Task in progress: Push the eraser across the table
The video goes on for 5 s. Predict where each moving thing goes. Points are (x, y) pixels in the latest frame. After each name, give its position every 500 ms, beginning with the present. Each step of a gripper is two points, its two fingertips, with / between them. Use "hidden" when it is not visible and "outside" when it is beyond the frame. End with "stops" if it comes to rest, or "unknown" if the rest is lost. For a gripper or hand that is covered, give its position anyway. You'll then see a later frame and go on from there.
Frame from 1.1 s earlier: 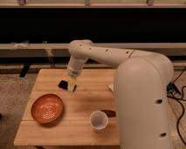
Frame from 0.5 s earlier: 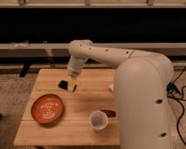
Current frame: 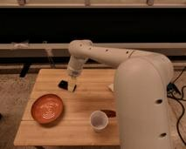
black eraser: (67, 86) (67, 86) (67, 86) (67, 86) (67, 86) (67, 86) (67, 86) (68, 86) (71, 87) (78, 87) (86, 87)
robot's right gripper: (69, 93)/(68, 77) (69, 93)/(68, 77) (69, 93)/(68, 77) (63, 89)/(62, 78) (55, 83)/(55, 81) (55, 83)/(55, 82) (53, 84)/(53, 83) (55, 86)/(55, 85) (60, 87)/(60, 86) (68, 88)/(68, 88) (77, 87)/(78, 86)

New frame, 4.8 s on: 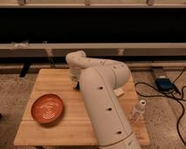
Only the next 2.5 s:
black eraser: (83, 87) (91, 86) (99, 86) (106, 86) (112, 86) (112, 86)
white rectangular sponge: (117, 90) (117, 90) hidden hidden hidden (124, 91)
robot's right gripper: (73, 88)/(73, 87) (82, 86)/(82, 85) (89, 86)/(90, 86) (96, 86)/(96, 86) (103, 86)/(103, 86) (99, 84)/(99, 79)

